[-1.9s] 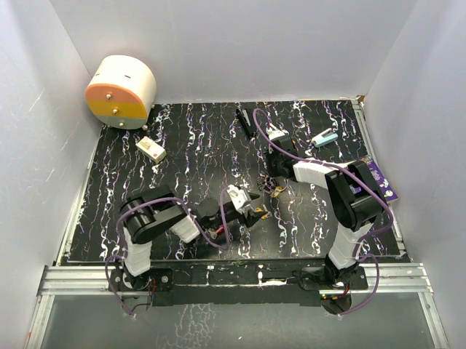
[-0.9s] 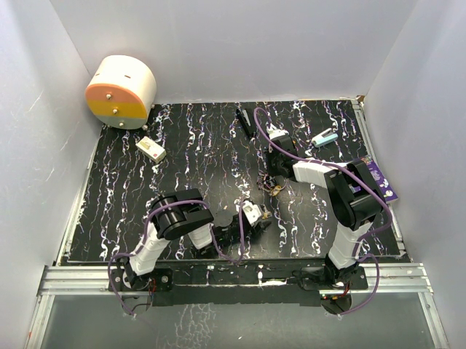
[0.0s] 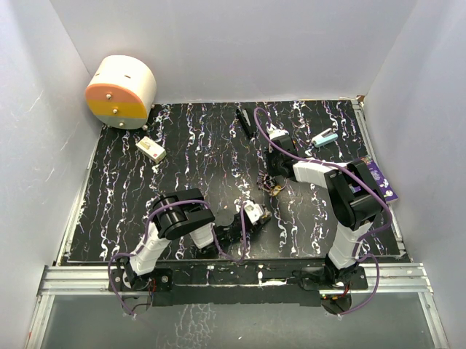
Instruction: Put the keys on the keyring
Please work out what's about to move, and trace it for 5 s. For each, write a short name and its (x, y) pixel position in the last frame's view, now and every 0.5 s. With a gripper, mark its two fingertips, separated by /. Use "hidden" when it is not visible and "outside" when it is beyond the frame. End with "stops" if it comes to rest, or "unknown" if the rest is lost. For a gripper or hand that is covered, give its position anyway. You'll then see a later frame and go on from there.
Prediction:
metal keyring with keys: (269, 185) (269, 185) (269, 185) (269, 185) (269, 185) (268, 184) (268, 185) (269, 185) (260, 184) (242, 184) (233, 168)
key with yellow tag: (266, 214) (266, 214) hidden hidden hidden hidden hidden (229, 161) (224, 149) (227, 144) (229, 145)
robot's left gripper: (267, 208)/(271, 216) (269, 210)/(271, 213) (270, 212)/(270, 212) (270, 212)/(270, 212) (269, 211)/(270, 212) (267, 210)/(267, 210) (230, 156)/(230, 156) (230, 154)/(230, 154) (220, 136)/(220, 136) (229, 138)/(229, 138) (229, 139)/(229, 139)
robot's right gripper: (268, 170)/(269, 170) (268, 170)/(269, 170) (268, 170)/(269, 170) (268, 170)/(269, 170) (268, 170)/(269, 169) (268, 169)/(269, 169) (271, 160)/(272, 159) (271, 159)/(271, 159) (264, 161)/(264, 161) (243, 161)/(244, 161) (232, 154)/(233, 153)

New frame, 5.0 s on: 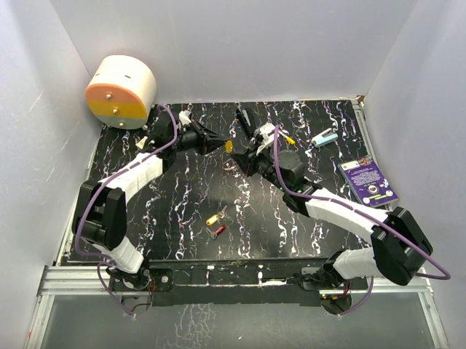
metal keyring with keys: (232, 167) (230, 161) (233, 166) (234, 167) (232, 164) (230, 162) (230, 162) (228, 170) (245, 174) (255, 165) (239, 173)
key with yellow tag: (229, 145) (229, 147) (229, 145) (230, 143) (230, 141) (232, 140) (234, 139) (232, 169) (248, 185) (259, 171) (258, 172)
robot's left gripper: (229, 139)/(229, 139) (229, 141)/(229, 141) (229, 140)/(229, 140) (231, 140)/(231, 140) (230, 139)/(230, 139) (230, 138)/(230, 138) (231, 136)/(231, 136) (231, 137)/(231, 136) (230, 141)/(231, 134) (205, 139)/(214, 135) (189, 146)/(201, 144)
robot's right gripper: (232, 153)/(233, 152) (230, 145)/(231, 145) (230, 144)/(231, 144) (230, 144)/(230, 144) (230, 144)/(230, 143) (230, 144)/(230, 144) (230, 145)/(231, 145) (227, 148)/(227, 147) (246, 151)/(247, 151) (259, 145)/(259, 144) (231, 177)/(239, 175)

